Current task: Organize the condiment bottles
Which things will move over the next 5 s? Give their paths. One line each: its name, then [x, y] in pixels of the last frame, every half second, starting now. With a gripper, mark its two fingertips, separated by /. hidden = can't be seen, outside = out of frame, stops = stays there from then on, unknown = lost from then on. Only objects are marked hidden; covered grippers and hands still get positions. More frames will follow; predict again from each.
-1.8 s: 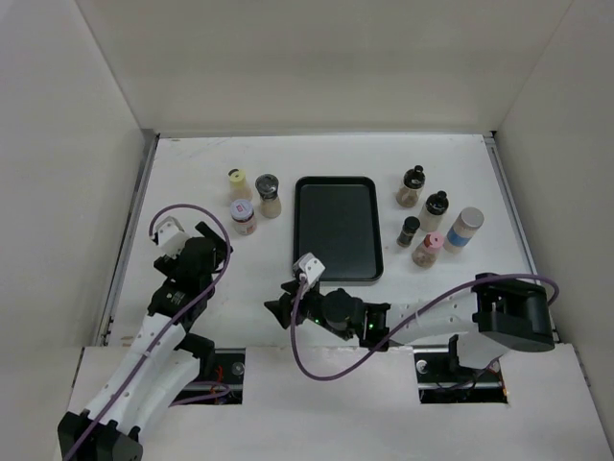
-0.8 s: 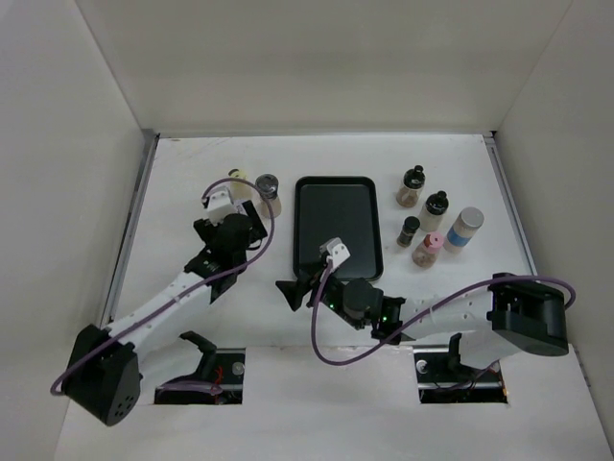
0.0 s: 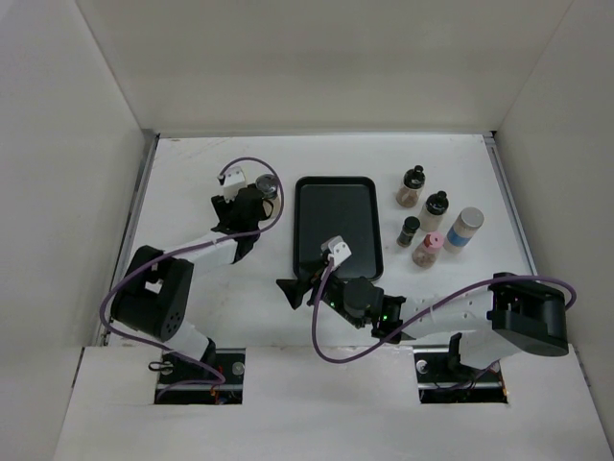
white-lidded short jar: hidden hidden hidden [320, 205] [315, 188] [315, 188] [315, 188] [315, 188] hidden hidden hidden
clear-topped grinder: [269, 196] [269, 196] [269, 196] [269, 196] hidden hidden [269, 196] [286, 201] [306, 207] [311, 208] [311, 208]
robot's left gripper: [230, 211]/[249, 205] [231, 226]/[253, 222] [295, 198]/[317, 197] [306, 184]/[326, 183] [302, 176]/[334, 174] [247, 172]/[280, 163] [254, 189]/[280, 184] [265, 187]/[286, 185] [300, 200]/[321, 201] [299, 194]/[329, 195] [244, 180]/[276, 168]
robot's right gripper: [277, 279]/[298, 263] [290, 272]/[301, 264] [335, 247]/[339, 245] [334, 247]/[339, 245] [332, 248]/[341, 244] [311, 260]/[331, 248] [296, 270]/[318, 254] [317, 250]/[324, 246] [344, 232]/[355, 232] [340, 234]/[355, 233] [337, 238]/[350, 237]

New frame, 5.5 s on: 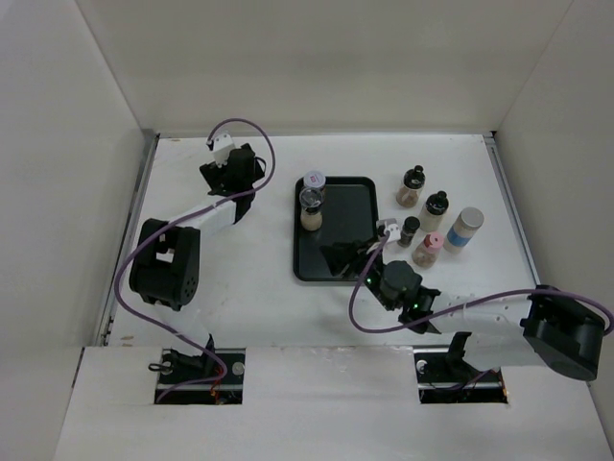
small dark spice jar: [409, 231] [409, 231] [409, 231] [409, 231] [409, 231] hidden [409, 231] [407, 228] [404, 223] [320, 247] [313, 256]
robot's left gripper: [221, 180]/[248, 168] [230, 181]/[243, 175] [269, 201]/[285, 198] [305, 224]/[320, 224] [298, 219]/[332, 220] [249, 234]/[283, 227] [239, 247]/[268, 236] stops
robot's right gripper: [320, 246]/[332, 243] [316, 249]/[330, 245] [326, 241]/[343, 238] [359, 226]/[374, 228] [353, 228]/[372, 230] [349, 210]/[363, 210] [386, 202]/[417, 207] [397, 218]/[417, 222] [389, 208]/[405, 210] [318, 235]/[332, 232] [303, 248]/[318, 244]

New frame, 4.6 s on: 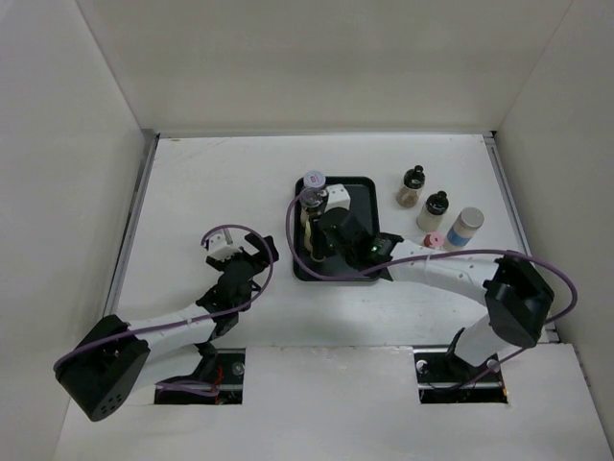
small dark spice jar: [320, 247] [313, 256] stops
pink-capped bottle: [428, 250] [428, 250] [428, 250] [428, 250] [414, 233] [374, 208] [339, 186] stops
robot's right gripper: [311, 239]/[326, 235] [300, 249]/[320, 243] [351, 228]/[382, 228] [424, 234]/[452, 248] [410, 218]/[428, 224] [347, 177]/[363, 179] [330, 177]/[351, 179] [358, 164]/[384, 170] [402, 167]/[432, 175] [402, 172]/[426, 177] [403, 174]/[423, 178]

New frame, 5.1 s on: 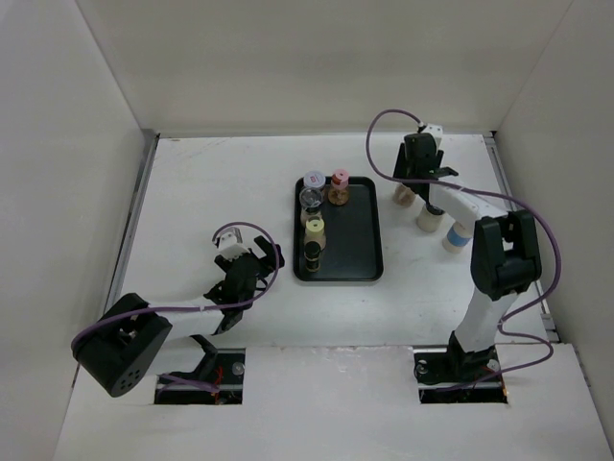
black-capped brown spice bottle: [408, 186] [377, 184] [361, 183] [362, 183] [362, 183] [362, 183] [362, 183] hidden hidden [362, 183] [362, 183]
blue-labelled tall shaker: [463, 230] hidden hidden hidden hidden hidden [377, 213] [340, 203] stops
robot's right gripper: [402, 172]/[422, 176] [355, 161]/[376, 163] [350, 171]/[378, 172] [430, 172]/[463, 186] [456, 203]/[487, 220] [461, 220]/[482, 232] [376, 201]/[399, 204] [323, 190]/[345, 187] [327, 186]/[353, 184] [358, 168]/[390, 172] [430, 191]/[460, 203]

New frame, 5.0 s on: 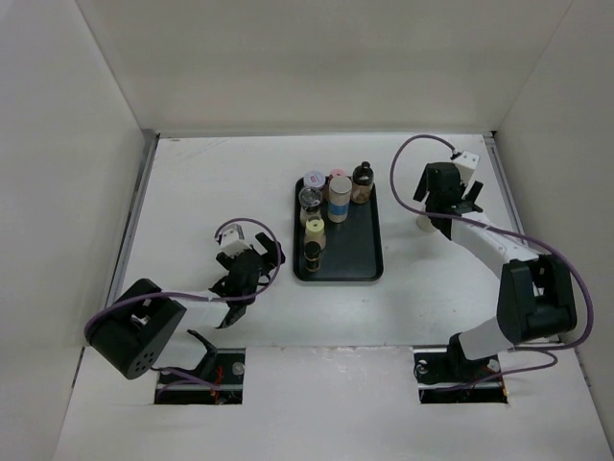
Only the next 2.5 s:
black-capped white powder bottle: [433, 211] [423, 207] [373, 203] [364, 207] stops
robot's left gripper: [250, 255]/[278, 243] [251, 255]/[278, 243] [241, 249]/[267, 235] stops
robot's right gripper: [430, 191]/[460, 203] [418, 192]/[439, 198] [365, 190]/[386, 192] [353, 193]/[378, 195] [383, 190]/[414, 199] [413, 224]/[437, 241]

